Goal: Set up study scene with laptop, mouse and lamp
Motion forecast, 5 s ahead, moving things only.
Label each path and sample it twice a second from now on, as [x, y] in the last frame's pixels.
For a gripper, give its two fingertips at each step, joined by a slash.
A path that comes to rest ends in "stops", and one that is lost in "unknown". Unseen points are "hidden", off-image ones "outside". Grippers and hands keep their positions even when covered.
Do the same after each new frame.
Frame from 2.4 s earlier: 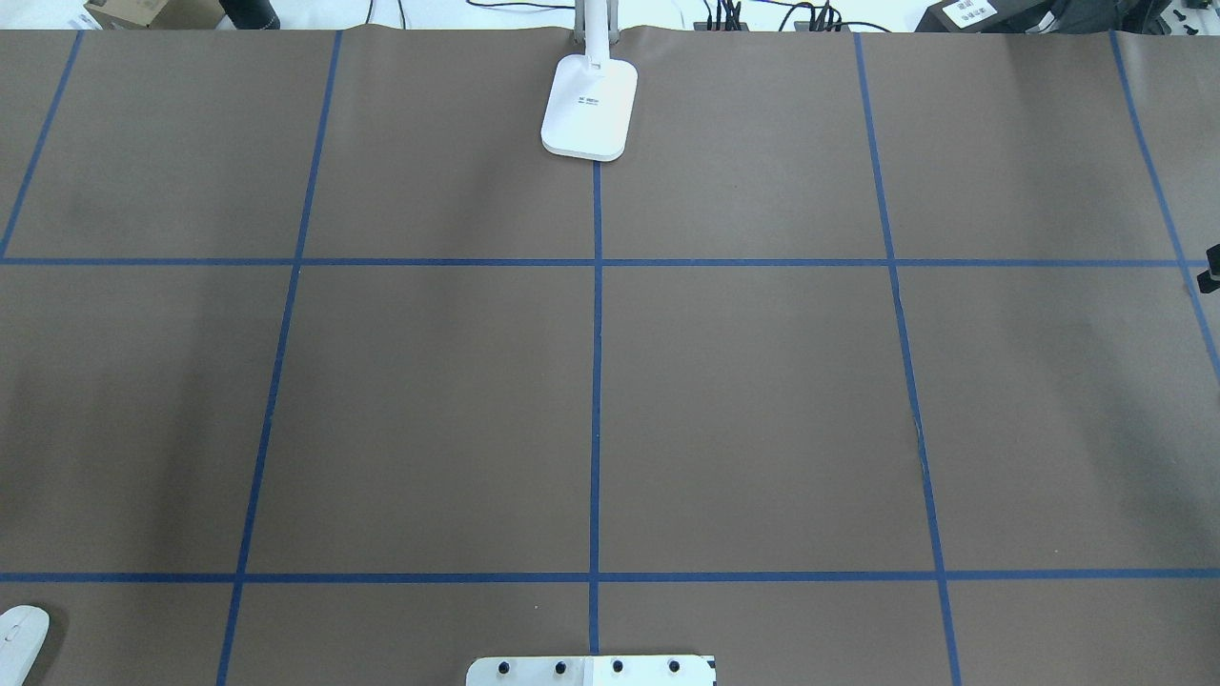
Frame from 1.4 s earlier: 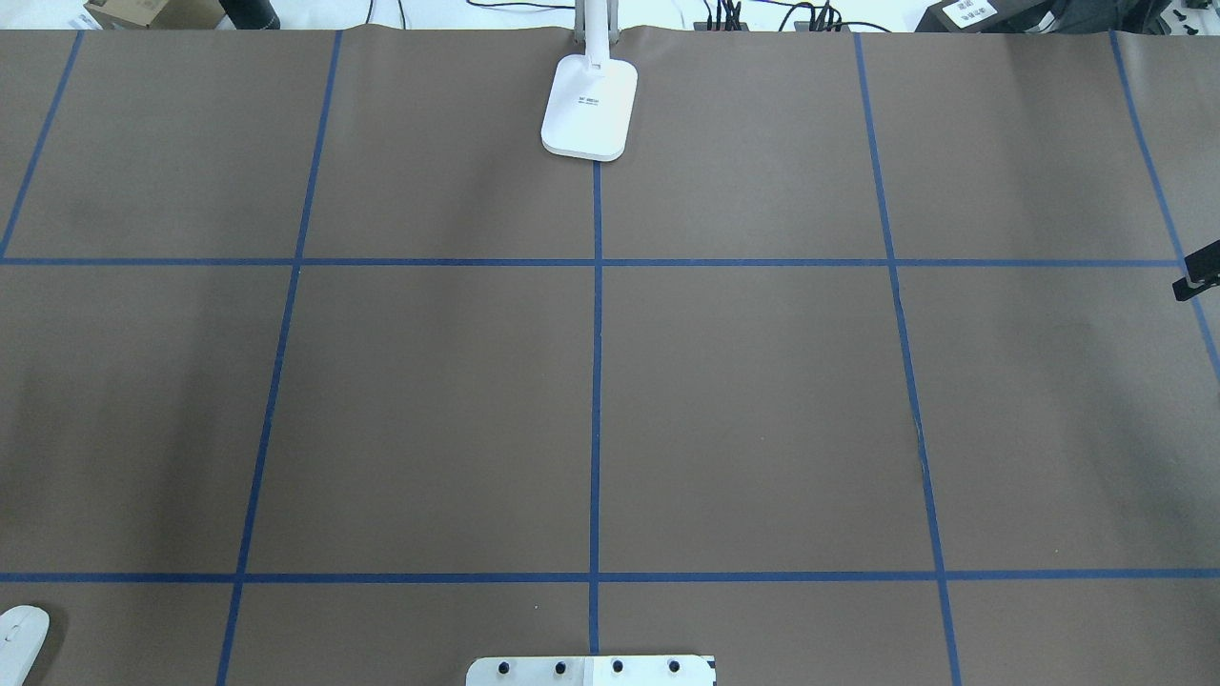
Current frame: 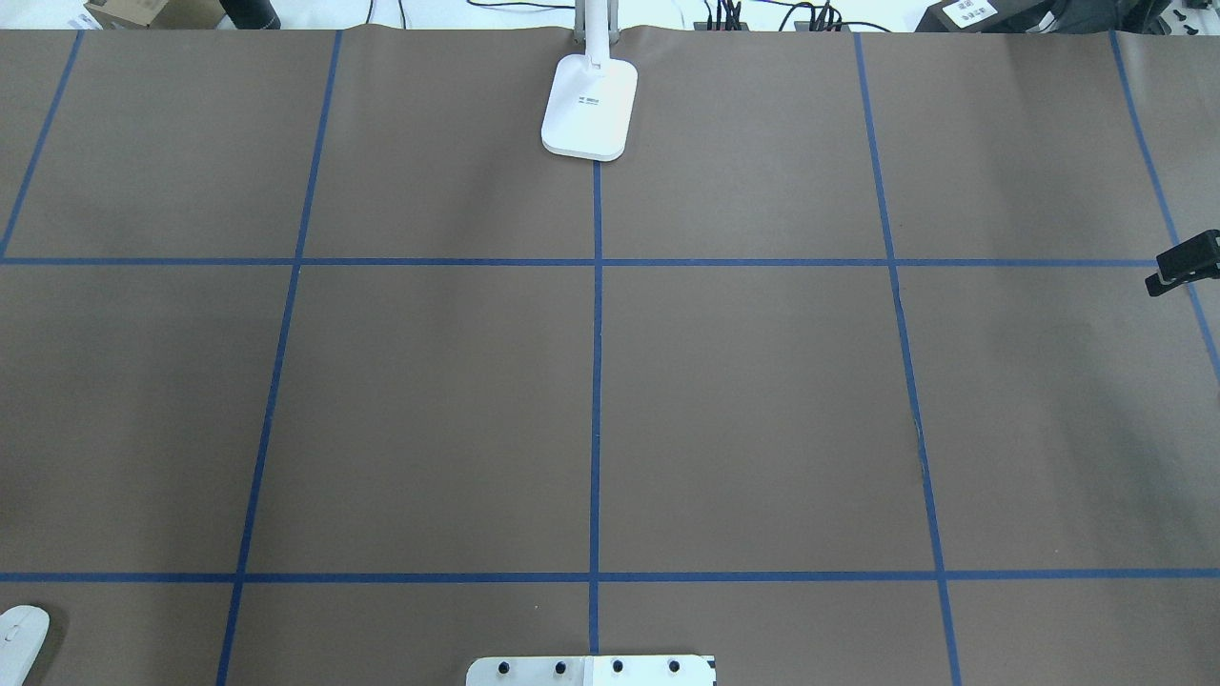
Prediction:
grey laptop: hidden hidden hidden hidden hidden hidden hidden hidden [86, 238] [227, 206] [446, 266]
robot's left gripper: outside outside outside outside outside outside outside outside outside [165, 52]/[168, 47] [390, 151]/[392, 145]
robot's right gripper: [1153, 289]/outside [1152, 286]/outside [1153, 286]/outside [1150, 288]/outside [1146, 289]/outside [1137, 289]/[1212, 289] [1127, 287]/[1202, 289] stops

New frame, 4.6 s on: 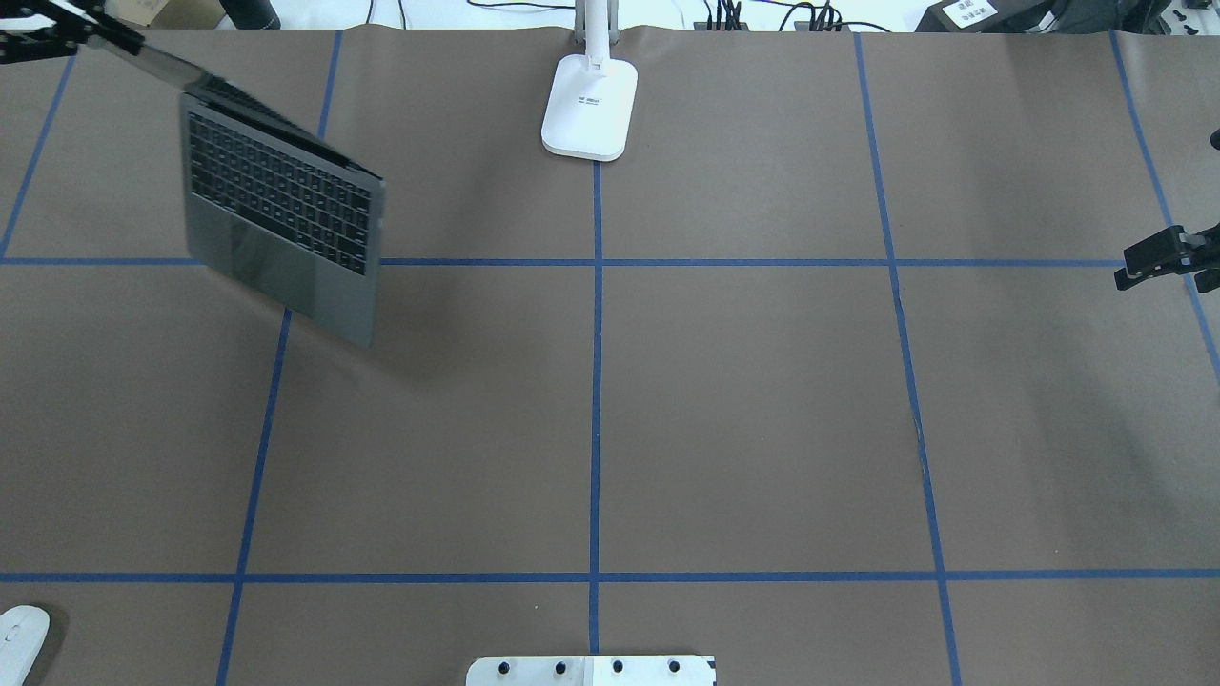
grey laptop: [271, 196] [485, 274] [558, 262] [588, 237] [582, 222] [576, 211] [571, 204] stops
robot's left gripper: [234, 74]/[235, 69] [430, 167]/[432, 162] [559, 152]/[560, 147] [592, 126]/[593, 121] [579, 112]/[580, 107] [573, 104]/[573, 99] [567, 106]/[567, 101] [566, 123]/[568, 72] [512, 159]/[522, 73] [384, 227]/[423, 146] [323, 247]/[383, 180]
robot's right gripper: [1121, 282]/[1196, 285] [1121, 283]/[1196, 286] [1121, 284]/[1196, 288] [1121, 285]/[1197, 289] [1122, 286]/[1197, 290] [1123, 287]/[1198, 292] [1123, 287]/[1199, 292] [1123, 287]/[1199, 292] [1120, 284]/[1195, 288] [1123, 290]/[1197, 292] [1174, 383]/outside

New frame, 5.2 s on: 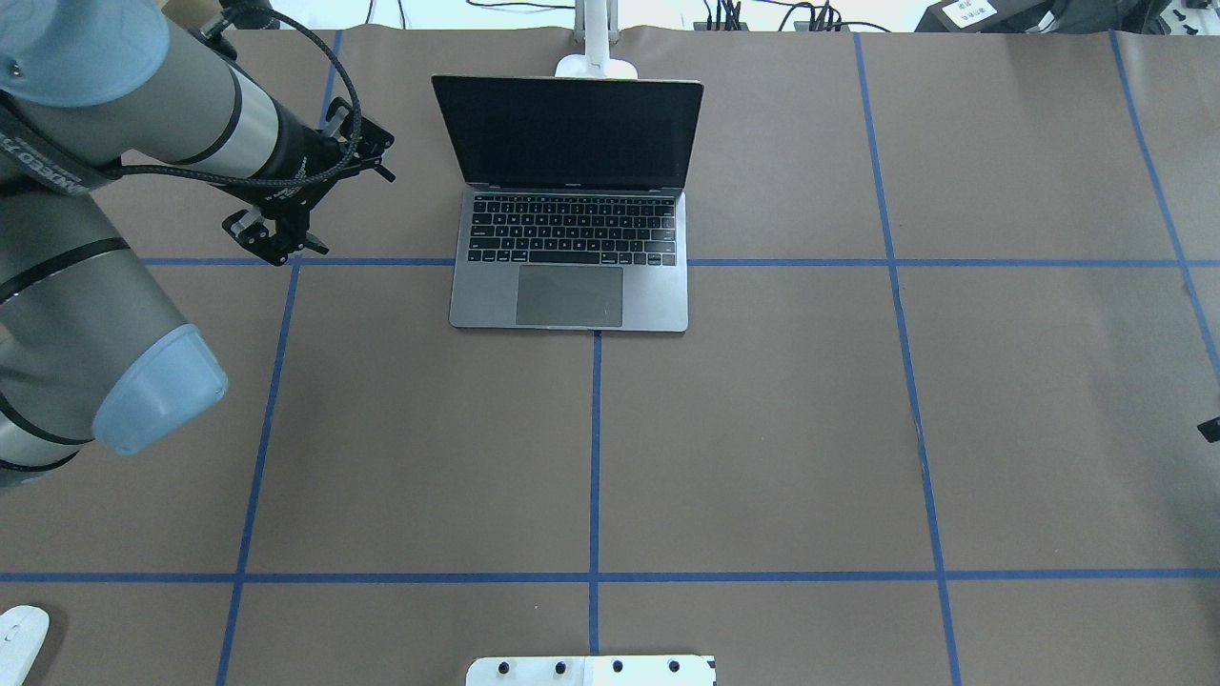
robot's left gripper: [323, 241]/[383, 176] [334, 225]/[394, 159] [355, 210]/[415, 142] [360, 208]/[421, 139] [360, 207]/[421, 138] [360, 205]/[420, 135] [358, 200]/[418, 130] [362, 190]/[422, 119] [365, 186]/[425, 114] stops
robot's right gripper: [1200, 427]/outside outside outside outside outside outside outside outside outside outside outside

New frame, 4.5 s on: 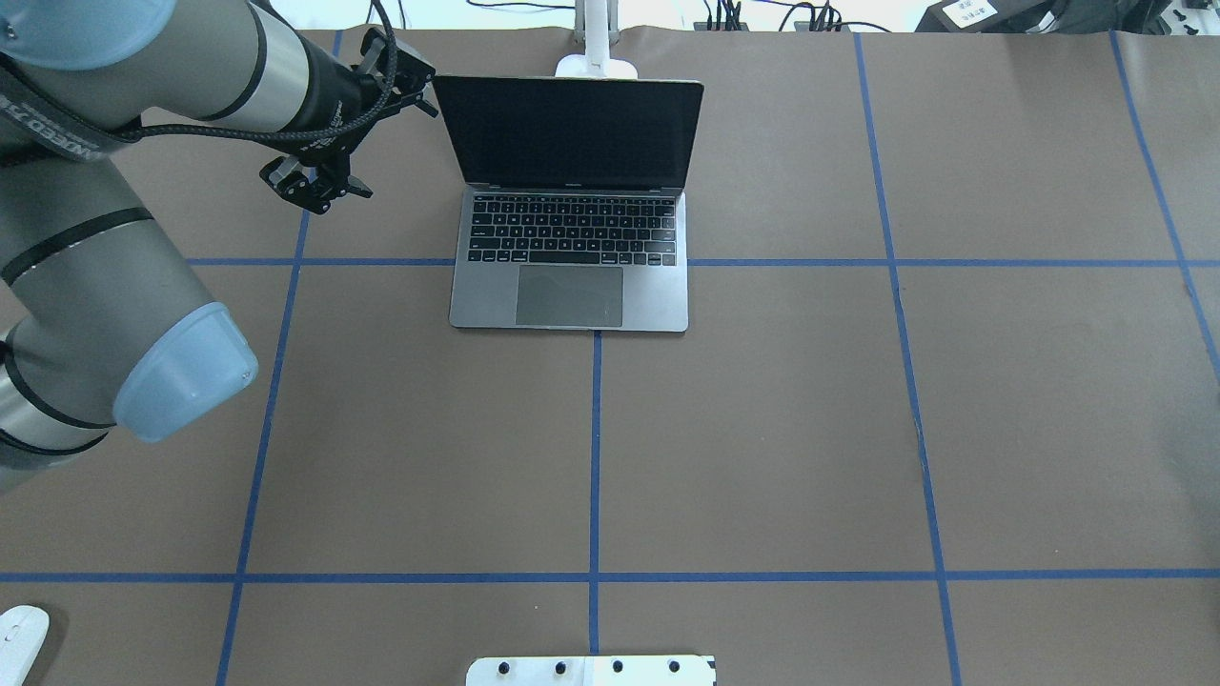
black mouse pad: hidden hidden hidden hidden hidden hidden hidden [1178, 439] [1064, 356] [956, 333] [875, 303]
robot's right gripper: outside outside outside outside outside outside outside [1171, 382]/[1171, 381] [1058, 302]/[1058, 302] [947, 284]/[947, 284] [866, 254]/[866, 254]

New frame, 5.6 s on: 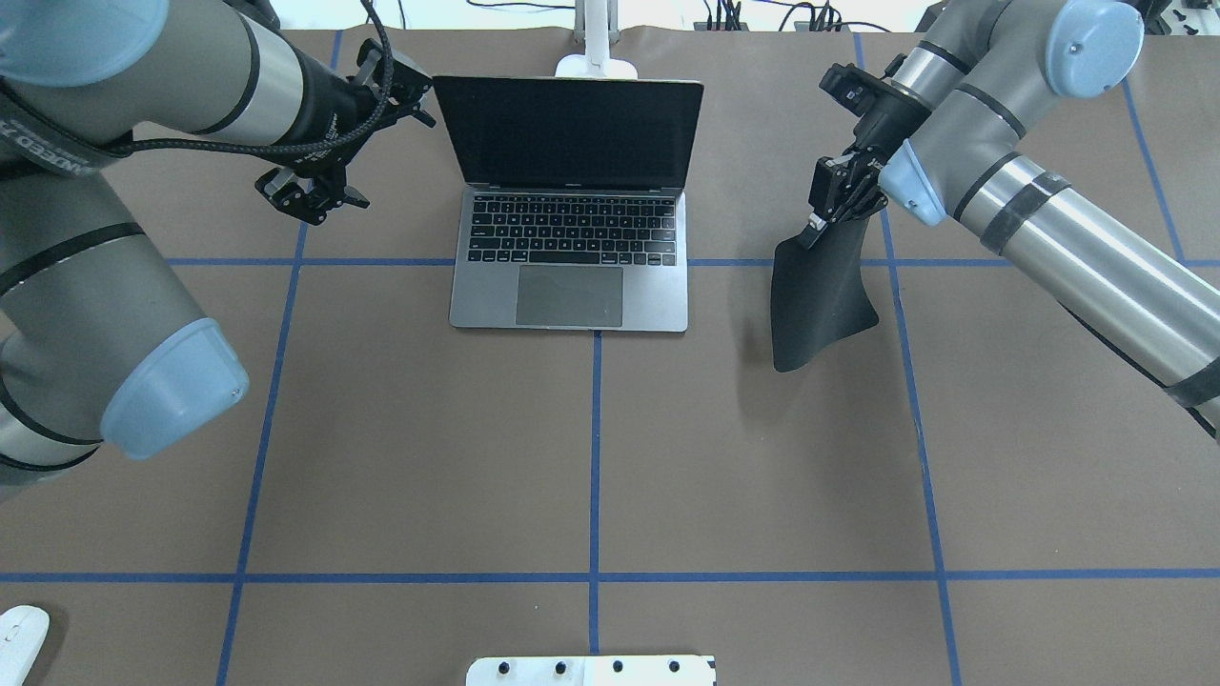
black mouse pad: [822, 292] [796, 302] [778, 309] stops
robot's left gripper: [363, 194]/[423, 122] [361, 193]/[422, 120] [360, 193]/[421, 120] [359, 195]/[421, 123] [356, 198]/[418, 126] [319, 215]/[388, 158] [203, 290]/[289, 267] [48, 372]/[141, 382] [50, 444]/[132, 460] [45, 522]/[125, 543] [13, 553]/[88, 578]
robot's right gripper: [805, 243]/[806, 243] [773, 229]/[785, 235] [755, 172]/[790, 199] [812, 138]/[846, 170] [913, 170]/[957, 195] [1050, 196]/[1106, 205] [1163, 216]/outside [1210, 226]/outside stops

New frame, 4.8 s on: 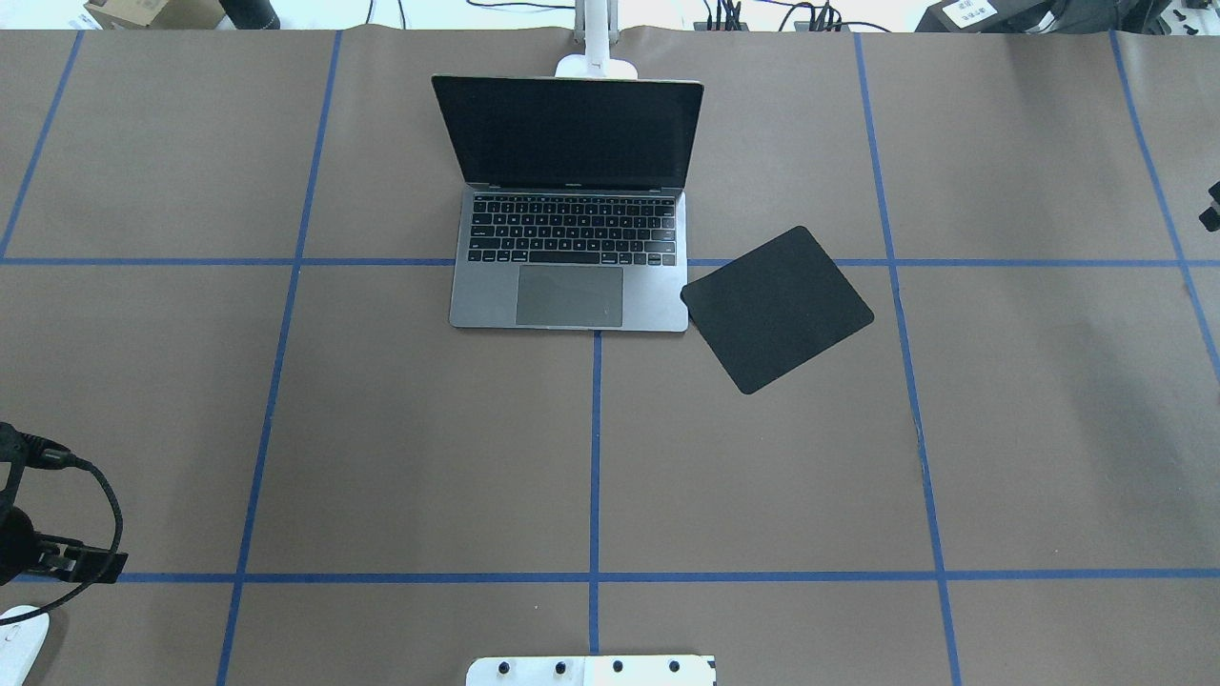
white computer mouse: [15, 648] [15, 648] [15, 648] [15, 648] [15, 648] [16, 648] [17, 650] [27, 653] [108, 626] [220, 586] [313, 553]
robot's left gripper: [29, 546]/[107, 568] outside/[72, 588] outside/[67, 625] outside/[39, 646] outside/[55, 656] outside/[58, 657] outside/[50, 657] outside/[40, 656] [65, 635]/[104, 651] [173, 592]/[213, 604] [323, 514]/[366, 523]
robot's right gripper: [1209, 226]/outside [1204, 228]/outside [1198, 231]/outside [1195, 232]/outside [1195, 232]/outside [1195, 233]/outside [1195, 233]/outside [1195, 233]/outside [1195, 234]/outside stops

